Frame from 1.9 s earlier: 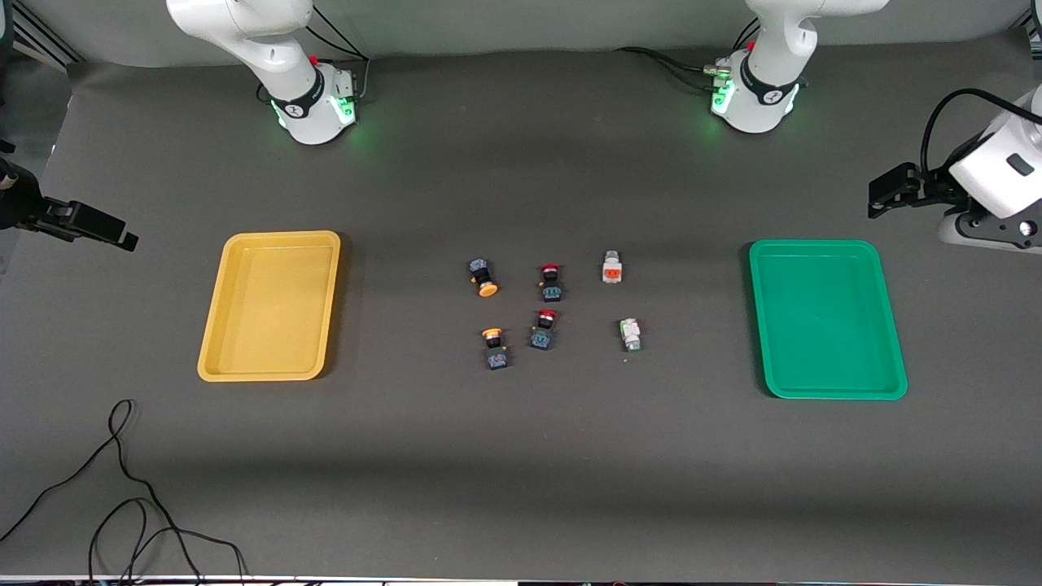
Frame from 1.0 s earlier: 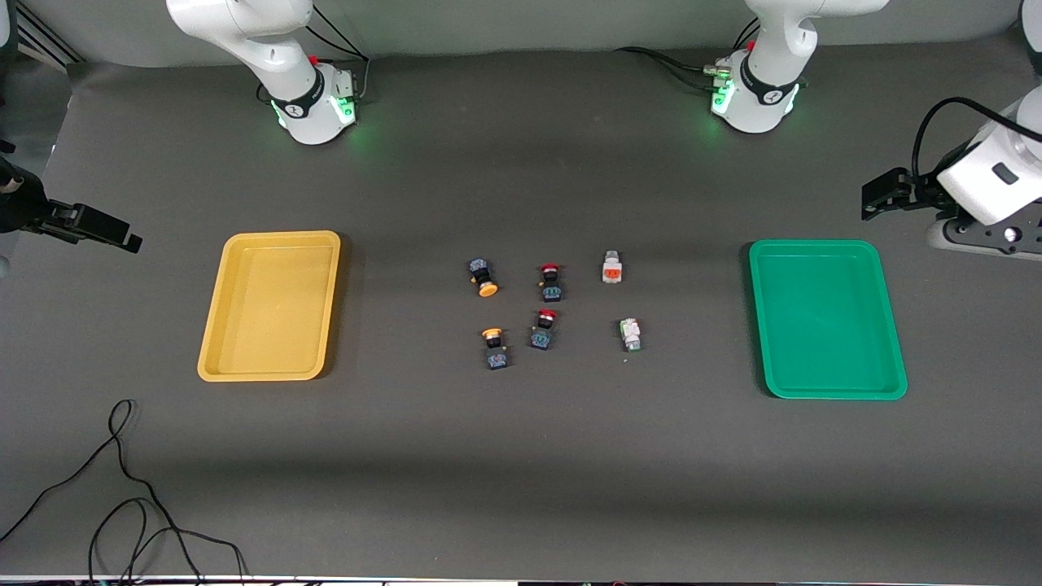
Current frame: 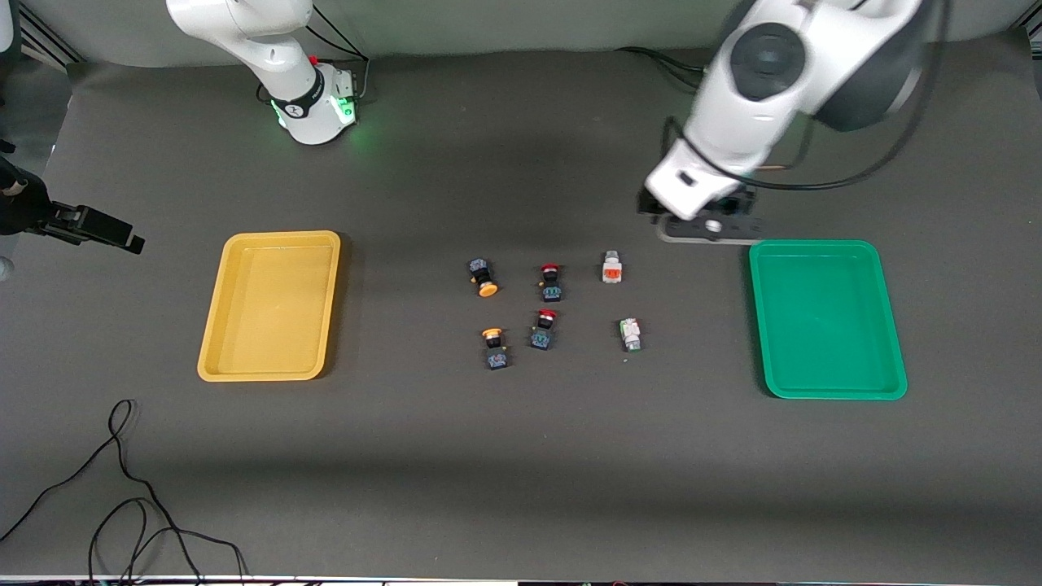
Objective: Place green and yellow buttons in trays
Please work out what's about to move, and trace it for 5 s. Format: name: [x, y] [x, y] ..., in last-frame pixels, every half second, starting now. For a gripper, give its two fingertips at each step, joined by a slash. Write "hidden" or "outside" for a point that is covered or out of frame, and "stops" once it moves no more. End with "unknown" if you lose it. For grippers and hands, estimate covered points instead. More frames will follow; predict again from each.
white button with orange base: [612, 267] [612, 267] hidden [612, 267] [612, 267] [612, 267] hidden hidden [803, 288] [862, 304] [812, 317]
robot's left gripper: [655, 218]/[713, 220] [618, 220]/[672, 220] [604, 251]/[651, 250] [591, 264]/[634, 265] [585, 264]/[625, 266] [598, 268]/[617, 269] [618, 278]/[637, 277] [668, 273]/[691, 270] [815, 284]/[840, 282] [838, 311]/[861, 311] [788, 322]/[807, 322]
robot's right gripper: [84, 240]/[140, 248] [85, 240]/[140, 248] [85, 240]/[140, 248] [85, 240]/[141, 248] [85, 240]/[141, 248] [87, 240]/[142, 248] [126, 256]/[181, 262] [246, 284]/[299, 285] [358, 301]/[407, 296] [426, 293]/[470, 286] [447, 290]/[487, 283]

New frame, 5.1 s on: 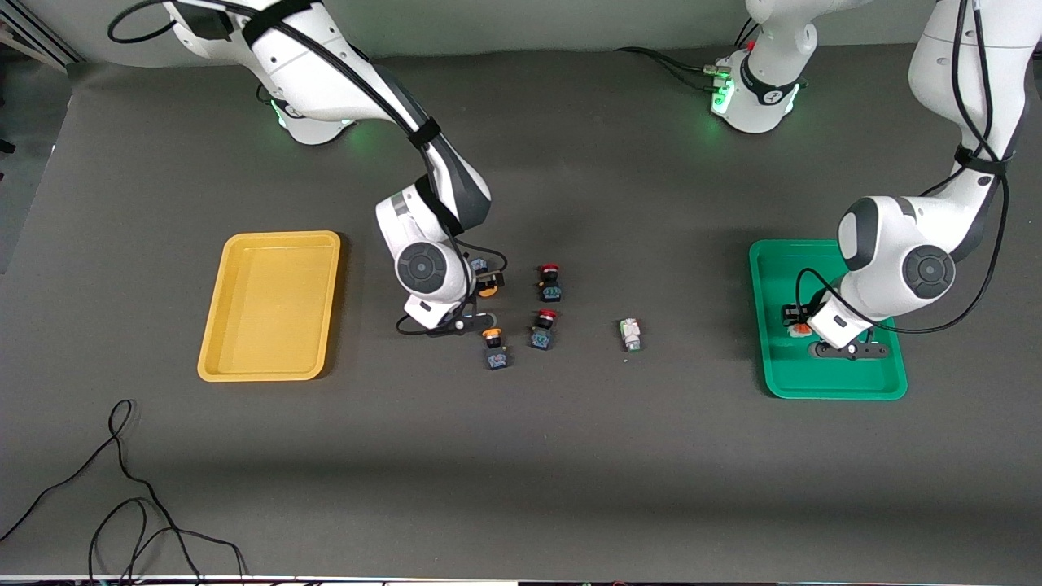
white button with green cap: [630, 334] [630, 334] [630, 334] [630, 334] [630, 334] hidden hidden hidden hidden hidden [757, 299]
black button with yellow cap: [482, 277] [482, 277] hidden [466, 285] [362, 288] [284, 304] [269, 321] [278, 327] [289, 330] stops
robot's left gripper: [787, 322]/[805, 322] [784, 322]/[823, 322] [847, 309]/[901, 307] [784, 304]/[842, 300] [645, 299]/[699, 293] [611, 310]/[656, 307] [613, 326]/[653, 322] [617, 328]/[651, 324] [621, 326]/[635, 323] [641, 328]/[658, 324] [759, 295]/[779, 293]
robot's right gripper: [450, 292]/[489, 285] [459, 289]/[498, 281] [462, 283]/[496, 276] [460, 288]/[479, 284] [363, 287]/[386, 287] [264, 302]/[287, 302] [259, 325]/[280, 326] [282, 334]/[301, 335] [280, 335]/[310, 336] [279, 313]/[320, 315] [332, 310]/[378, 312]

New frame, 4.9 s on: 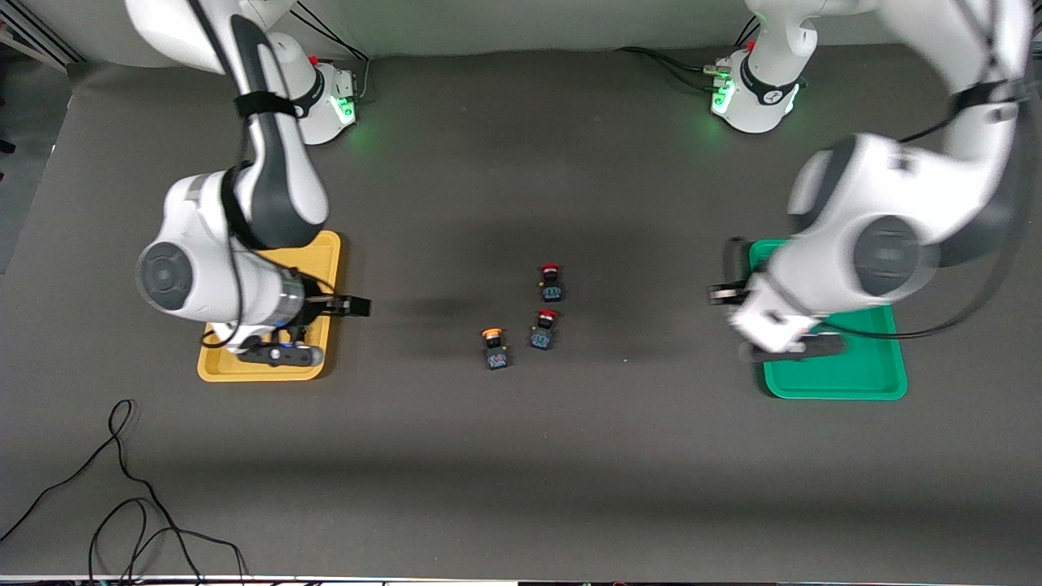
white button with green cap: [728, 298] [891, 303] [876, 316] [850, 317] [842, 320] stops
black button with yellow cap: [495, 348] [495, 348] [495, 348] [495, 348] [492, 348] [397, 342] [322, 342] [256, 343] [257, 345] [243, 344] [238, 343]
robot's left gripper: [726, 298]/[745, 296] [878, 287]/[898, 288] [855, 303]/[871, 305] [835, 307]/[850, 309] [839, 314]/[874, 318] [890, 307]/[943, 312] [943, 271]/[1007, 277] [930, 235]/[1001, 244] [885, 221]/[957, 230] [874, 216]/[946, 224] [869, 217]/[939, 225]
robot's right gripper: [320, 308]/[365, 311] [383, 338]/[429, 337] [452, 339]/[494, 333] [472, 348]/[509, 340] [481, 356]/[499, 352] [404, 341]/[425, 340] [246, 319]/[267, 316] [223, 334]/[242, 332] [262, 346]/[279, 343] [234, 341]/[251, 339] [215, 339]/[254, 332]

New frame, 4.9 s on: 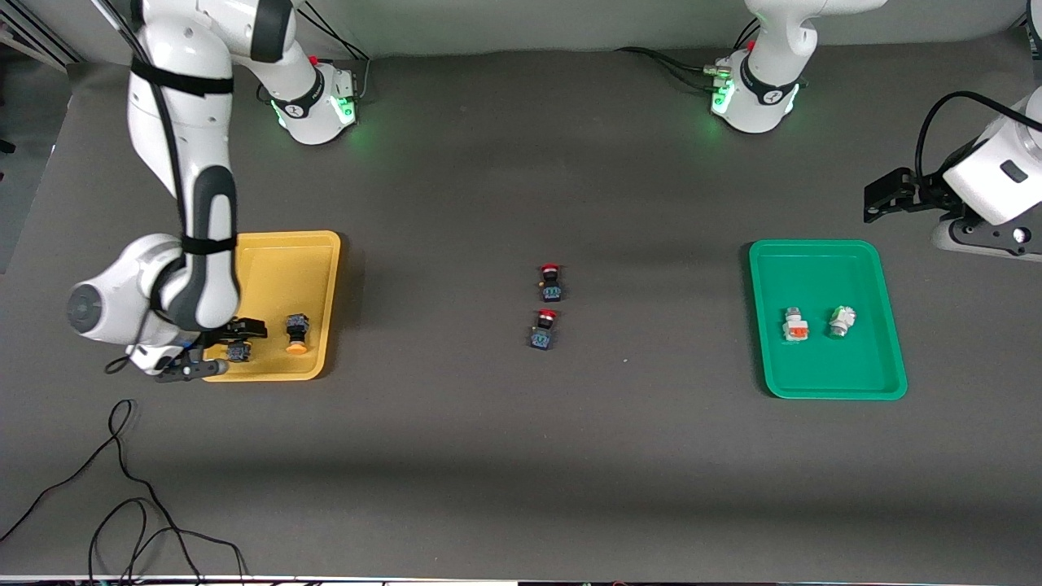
robot's right gripper: [225, 340]/[262, 334] [136, 311]/[181, 301] [19, 256]/[82, 245] [34, 247]/[99, 242] [19, 258]/[78, 255] [19, 258]/[78, 255] [18, 258]/[77, 255] [15, 256]/[74, 256] [15, 256]/[74, 256] [15, 258]/[76, 261] [19, 260]/[79, 263]

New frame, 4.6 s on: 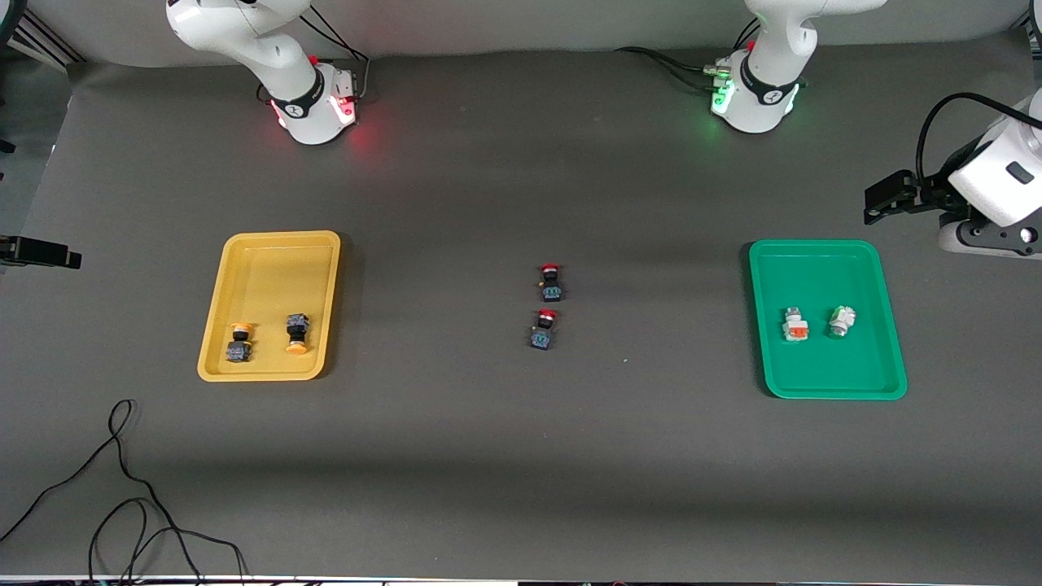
robot's right gripper: [17, 259]/[77, 262] [19, 260]/[79, 263] [19, 260]/[79, 263] [24, 263]/[84, 266] [26, 264]/[85, 266] [26, 264]/[85, 266] [30, 266]/[89, 267] [33, 266]/[91, 267] stops

